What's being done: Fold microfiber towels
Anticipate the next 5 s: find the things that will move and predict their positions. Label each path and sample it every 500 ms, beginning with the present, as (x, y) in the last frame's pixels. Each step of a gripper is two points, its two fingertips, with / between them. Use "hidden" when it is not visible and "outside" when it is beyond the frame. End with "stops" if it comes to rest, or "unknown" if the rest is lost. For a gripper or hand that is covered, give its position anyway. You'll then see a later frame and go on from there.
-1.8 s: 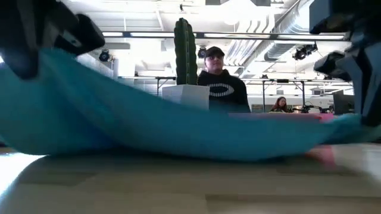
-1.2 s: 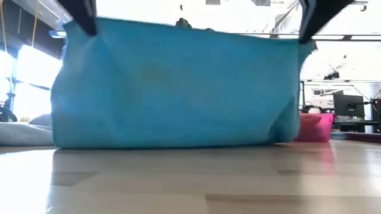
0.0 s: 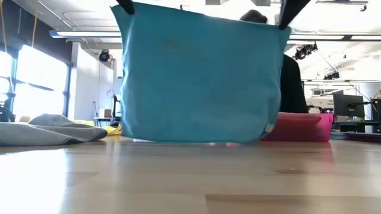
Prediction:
blue microfiber towel: (201, 76) (189, 94) (177, 111) (170, 120) (167, 124) (168, 125) (170, 131) (173, 134) (171, 135) (170, 137) (170, 139)
robot's left gripper: (132, 12)/(132, 12) (81, 34)/(81, 34) (1, 66)/(0, 66) (68, 78)/(68, 78) (97, 79)/(97, 79) (120, 81)/(120, 81) (116, 101)/(116, 101) (115, 112)/(115, 112) (115, 112)/(115, 112) (113, 107)/(112, 107) (91, 117)/(83, 121)
robot's right gripper: (282, 30)/(282, 30) (345, 63)/(344, 63) outside (314, 110)/(314, 110) (291, 112)/(291, 112) (279, 120)/(279, 120) (262, 121)/(262, 121) (256, 125)/(256, 125) (262, 132)/(258, 129) (264, 131)/(259, 129) (268, 140)/(264, 137)

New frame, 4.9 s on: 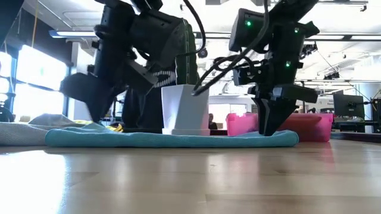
blue microfiber towel: (170, 139) (170, 141) (170, 144) (170, 146) (170, 146) (170, 147) (171, 148) (171, 148) (170, 149) (170, 150) (177, 150)
robot's left gripper: (99, 115)/(93, 119) (97, 138)/(88, 144) (67, 149)/(50, 154) (81, 120)/(64, 123) (93, 111)/(82, 112) (80, 139)/(71, 140) (72, 151)/(61, 153) (69, 155)/(57, 157) (68, 155)/(57, 156) (73, 152)/(61, 151) (69, 151)/(57, 149)
robot's right gripper: (266, 138)/(262, 135) (280, 147)/(274, 143) (296, 146)/(289, 142) (300, 110)/(296, 108) (295, 115)/(295, 118) (287, 116)/(296, 128) (280, 131)/(291, 143) (287, 127)/(299, 137) (306, 135)/(319, 144) (317, 141)/(329, 149) (319, 147)/(320, 148)

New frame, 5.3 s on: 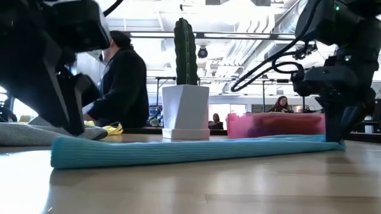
blue microfiber towel: (185, 151) (212, 143) (202, 141) (183, 140) (170, 139) (141, 142) (122, 142) (122, 142) (123, 142) (134, 143) (149, 140)
robot's left gripper: (74, 132)/(58, 125) (62, 101)/(39, 85) outside outside outside outside outside outside outside outside outside
robot's right gripper: (330, 147)/(330, 147) (305, 99)/(305, 99) (242, 94)/(242, 94) (184, 96)/(184, 96) (161, 94)/(161, 94) (114, 84)/(117, 85) (94, 56)/(117, 72) (66, 84)/(90, 84) (28, 137)/(68, 126) (69, 161)/(95, 147) (98, 170)/(104, 165)

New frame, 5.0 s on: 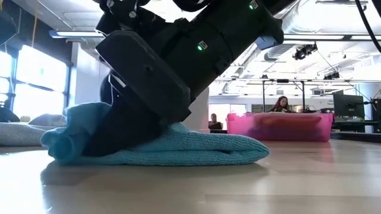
blue microfiber towel: (149, 140) (176, 111) (258, 65) (296, 55) (306, 89) (270, 109) (267, 109) (266, 111) (266, 111) (268, 112) (278, 111)
robot's left gripper: outside outside outside outside (29, 85)/outside (31, 89)/(4, 83) (31, 89)/(4, 83) (31, 89)/(4, 83) (28, 89)/(1, 83) stops
robot's right gripper: (98, 170)/(104, 165) (128, 101)/(129, 101) (233, 48)/(233, 48) (277, 49)/(277, 49) (292, 75)/(292, 75) (249, 108)/(249, 108) (250, 111)/(250, 111) (251, 102)/(251, 101) (288, 115)/(289, 112) (298, 118)/(298, 117) (312, 108)/(312, 108)

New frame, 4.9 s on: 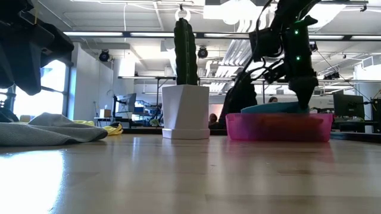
blue microfiber towel: (276, 111) (285, 111) stops
green microfiber towel: hidden hidden hidden hidden hidden (348, 146) (343, 147) (333, 148) (327, 148) (301, 149) (301, 149)
robot's left gripper: (28, 89)/(1, 83) (29, 89)/(2, 83) (33, 87)/(7, 81) (34, 87)/(8, 81) (65, 60)/(46, 48) (76, 50)/(59, 37) (75, 50)/(58, 37) (79, 51)/(64, 38) (95, 44)/(85, 33) (94, 44)/(83, 33) (91, 45)/(79, 34)
robot's right gripper: (305, 110)/(305, 109) (318, 110)/(316, 108) (348, 90)/(349, 89) outside outside outside (259, 98)/(254, 91) outside (358, 167)/(338, 160) (201, 120)/(203, 116) (320, 102)/(306, 122)

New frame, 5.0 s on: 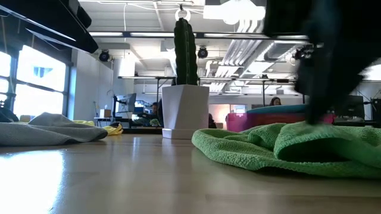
green microfiber towel: (301, 149) (301, 149) (301, 149) (303, 146) (306, 143) (282, 122) (252, 96) (228, 84) (222, 95) (218, 104) (216, 112)
robot's left gripper: (91, 45)/(79, 34) (92, 44)/(80, 33) (92, 44)/(80, 32) (92, 44)/(80, 33) (101, 25)/(86, 11) outside outside (182, 31)/(187, 21) (198, 89)/(201, 98) (219, 123)/(230, 137) (221, 125)/(222, 125)
robot's right gripper: (320, 102)/(306, 122) outside outside outside outside outside outside outside (222, 29)/(222, 29) (227, 36)/(227, 36) (242, 39)/(242, 39)

